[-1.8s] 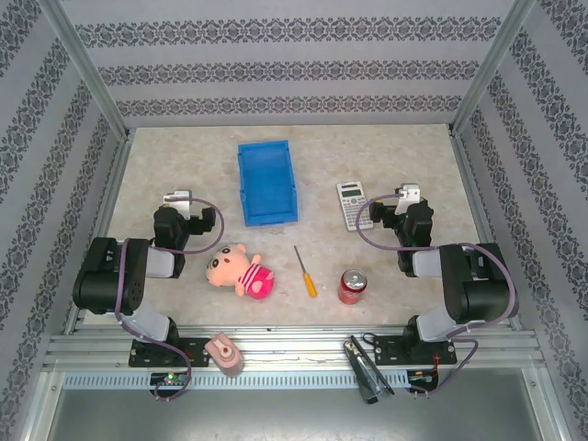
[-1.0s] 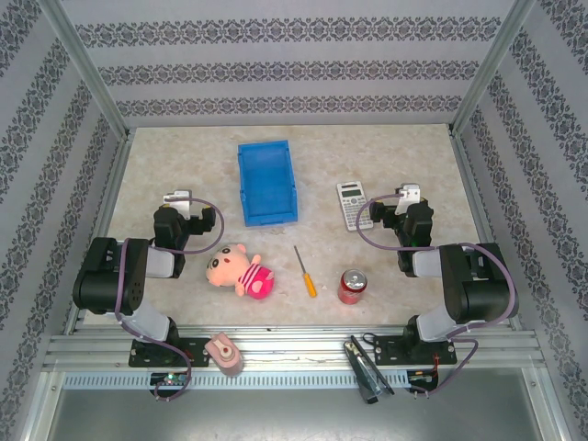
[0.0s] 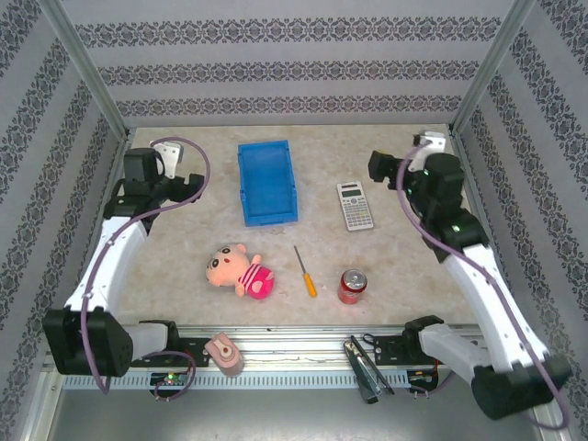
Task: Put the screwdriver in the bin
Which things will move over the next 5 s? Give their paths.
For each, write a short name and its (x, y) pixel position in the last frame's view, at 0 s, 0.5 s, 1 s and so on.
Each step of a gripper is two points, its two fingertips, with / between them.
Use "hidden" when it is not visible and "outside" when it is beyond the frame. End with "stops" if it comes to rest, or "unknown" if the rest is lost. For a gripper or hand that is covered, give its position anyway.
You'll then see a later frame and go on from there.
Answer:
orange-handled screwdriver: (306, 274) (306, 274) (306, 274) (306, 274) (306, 274) (306, 274) (305, 275) (304, 275) (304, 272) (296, 251) (277, 217)
left gripper: (153, 175)/(197, 177) (147, 198)/(187, 203) (152, 209)/(189, 216) (155, 218)/(192, 226) (157, 225)/(194, 233) (159, 231)/(196, 239) (160, 232)/(197, 241) (159, 234)/(196, 242) (157, 233)/(194, 241) (150, 221)/(189, 227) (149, 226)/(188, 231)
right gripper: (378, 153)/(429, 159) (298, 253)/(332, 243) (289, 277)/(325, 266) (285, 292)/(321, 280) (289, 291)/(322, 281) (292, 290)/(323, 281) (295, 290)/(320, 283) (300, 288)/(314, 284) (302, 284)/(311, 281) (294, 264)/(303, 261) (275, 229)/(285, 226)

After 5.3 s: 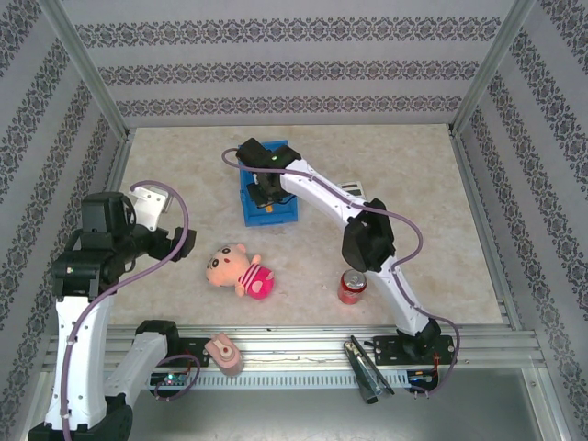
left gripper: (149, 230)/(188, 234) (149, 232)/(189, 237) (151, 232)/(190, 238) (152, 234)/(191, 240) (152, 227)/(192, 231) (151, 212)/(193, 215) (154, 208)/(195, 210) (156, 204)/(197, 205) (158, 204)/(199, 203) (159, 208)/(201, 206) (159, 213)/(201, 211)
right gripper: (263, 205)/(272, 202) (264, 205)/(274, 202) (264, 207)/(273, 204) (261, 206)/(279, 201) (261, 194)/(286, 188) (274, 178)/(306, 172) (318, 184)/(355, 181) (361, 191)/(404, 191) (385, 197)/(431, 200) (388, 204)/(432, 208) (384, 204)/(429, 207)

